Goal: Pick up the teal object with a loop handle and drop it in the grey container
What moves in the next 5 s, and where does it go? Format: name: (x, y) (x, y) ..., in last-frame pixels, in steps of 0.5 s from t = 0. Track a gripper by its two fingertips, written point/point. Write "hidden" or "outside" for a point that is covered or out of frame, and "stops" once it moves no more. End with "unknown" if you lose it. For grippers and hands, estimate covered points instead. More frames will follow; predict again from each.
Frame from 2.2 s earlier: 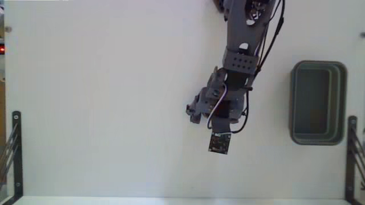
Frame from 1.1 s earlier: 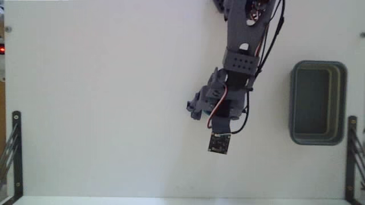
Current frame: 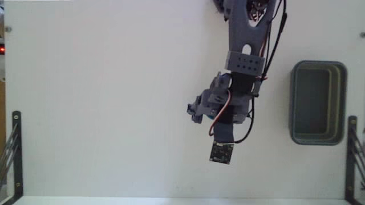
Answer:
teal object with loop handle: (214, 107) (216, 110) (222, 112) (227, 113) (233, 115) (255, 115) (275, 111) (295, 105) (311, 101) hidden hidden
gripper: (219, 129)/(223, 105) (220, 133)/(224, 107) (221, 135)/(225, 109) (221, 135)/(225, 109) (238, 137)/(239, 111) (264, 138)/(260, 112) (296, 135)/(286, 109) (322, 125)/(307, 101) (339, 117)/(321, 94) (343, 115)/(323, 93) (343, 114)/(316, 84)

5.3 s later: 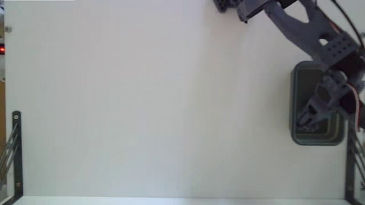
gripper: (345, 113)/(307, 71) (345, 113)/(307, 71) (345, 113)/(307, 71) (345, 113)/(307, 71) (342, 114)/(306, 71) (320, 115)/(291, 69) (296, 111)/(274, 62) (271, 102)/(259, 53) (254, 93)/(249, 45) (250, 89)/(247, 42) (250, 89)/(247, 42)

